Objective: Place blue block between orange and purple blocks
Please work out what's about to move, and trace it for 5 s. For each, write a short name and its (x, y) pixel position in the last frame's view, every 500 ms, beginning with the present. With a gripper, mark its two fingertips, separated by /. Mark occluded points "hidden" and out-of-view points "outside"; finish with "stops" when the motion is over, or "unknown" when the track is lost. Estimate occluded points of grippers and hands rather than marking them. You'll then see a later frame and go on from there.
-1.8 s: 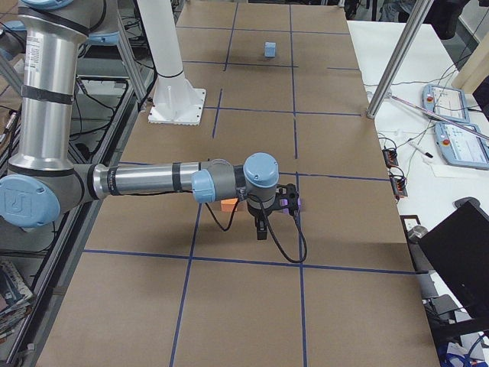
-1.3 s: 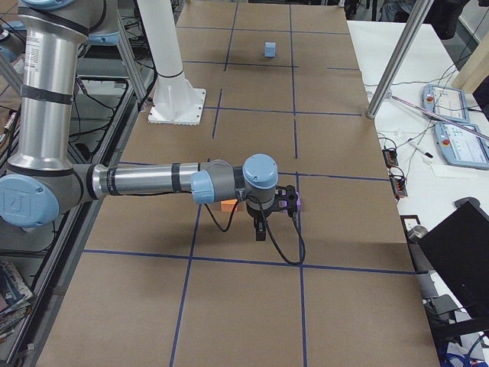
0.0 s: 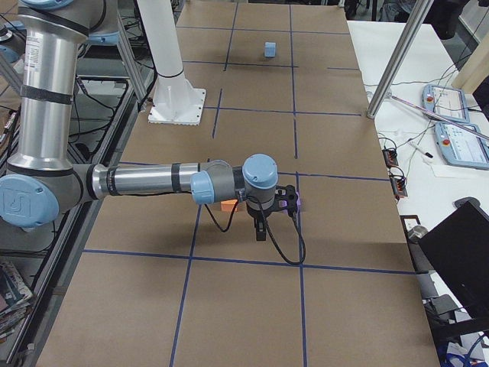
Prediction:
light blue block: (270, 50) (270, 50) (270, 50) (270, 50) (270, 50) (270, 50) (270, 51) (269, 61) (265, 78) hidden hidden
robot's left gripper: outside outside outside/(271, 2) (274, 13)/(273, 18) (273, 34)/(274, 41) (270, 45)/(269, 53) (268, 49)/(267, 57) (271, 54)/(271, 59) (263, 77)/(262, 83) (263, 100)/(262, 105) (265, 106)/(264, 112)
robot's right gripper: (259, 211)/(261, 236) (259, 211)/(261, 236) (259, 210)/(261, 236) (259, 210)/(261, 235) (259, 210)/(261, 235) (260, 209)/(262, 234) (260, 208)/(262, 234) (261, 195)/(264, 219) (261, 171)/(262, 193) (264, 152)/(262, 173) (265, 136)/(264, 155)

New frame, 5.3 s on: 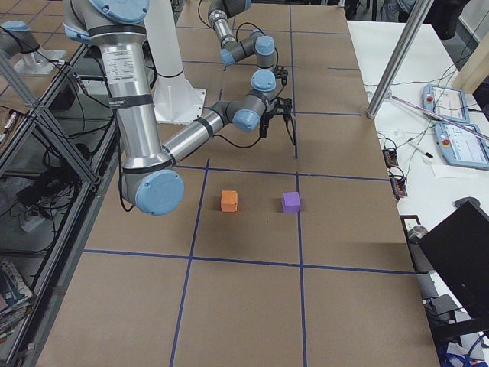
light blue block: hidden hidden (268, 109) (268, 109) (268, 109) (270, 111) (275, 115) (271, 147) (265, 184) (262, 195) (260, 200)
robot's left gripper: (268, 102)/(266, 111) (271, 78)/(270, 86) (267, 58)/(265, 65) (265, 55)/(264, 63) (265, 55)/(264, 63) (265, 55)/(264, 62) (269, 41)/(266, 49) (274, 18)/(269, 26) (273, 9)/(269, 17) stops
robot's right gripper: (266, 120)/(264, 137) (269, 104)/(265, 119) (275, 92)/(270, 105) (275, 94)/(273, 105) (269, 102)/(268, 112) (269, 106)/(268, 113) (275, 111)/(275, 119) (273, 140)/(274, 150) (263, 181)/(263, 193) (264, 191)/(265, 202) (258, 196)/(259, 207)

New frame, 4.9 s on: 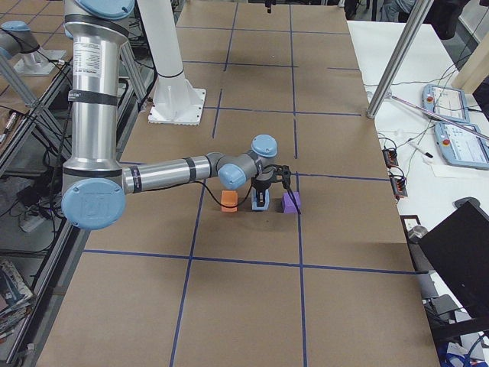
robot's left gripper: (273, 8)/(268, 16) (273, 8)/(268, 15) (273, 8)/(268, 15) (273, 7)/(269, 15) (273, 7)/(269, 14) outside/(270, 4) outside outside stops
robot's right gripper: (259, 196)/(260, 207) (257, 199)/(257, 209) (259, 191)/(260, 208) (264, 184)/(266, 203) (276, 180)/(277, 201) (276, 198)/(280, 222) (268, 205)/(271, 229) (263, 209)/(266, 234) stops

